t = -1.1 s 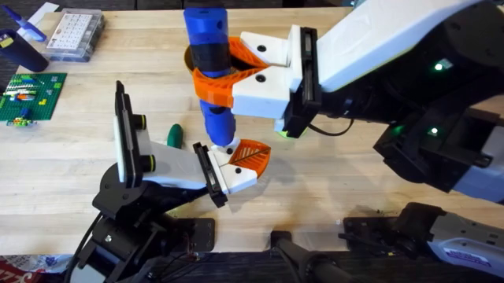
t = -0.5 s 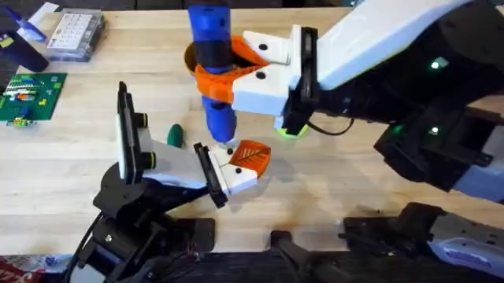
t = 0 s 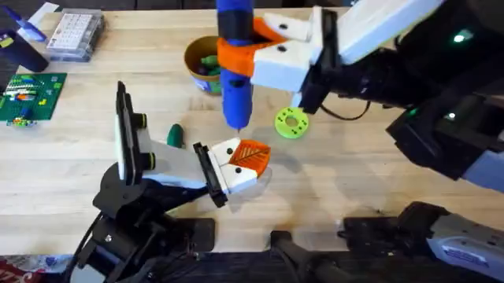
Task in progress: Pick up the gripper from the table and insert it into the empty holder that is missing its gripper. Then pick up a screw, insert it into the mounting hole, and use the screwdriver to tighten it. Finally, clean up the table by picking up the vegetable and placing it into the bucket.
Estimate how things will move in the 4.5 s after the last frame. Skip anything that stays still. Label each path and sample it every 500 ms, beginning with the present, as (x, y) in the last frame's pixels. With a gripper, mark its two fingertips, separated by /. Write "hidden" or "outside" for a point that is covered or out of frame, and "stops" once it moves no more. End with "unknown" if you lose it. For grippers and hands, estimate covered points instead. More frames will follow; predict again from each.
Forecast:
blue electric screwdriver: (235, 49) (242, 36) (226, 55) (223, 63) (219, 70) (219, 72) (219, 72) (216, 72) (216, 75) (216, 77)
right gripper: (217, 45)/(226, 20) (223, 26)/(234, 3) (206, 57)/(217, 20) (204, 67)/(213, 33) (201, 72)/(209, 39) (201, 74)/(209, 42) (201, 74)/(209, 42) (197, 72)/(205, 41) (196, 75)/(204, 45) (196, 76)/(203, 47)

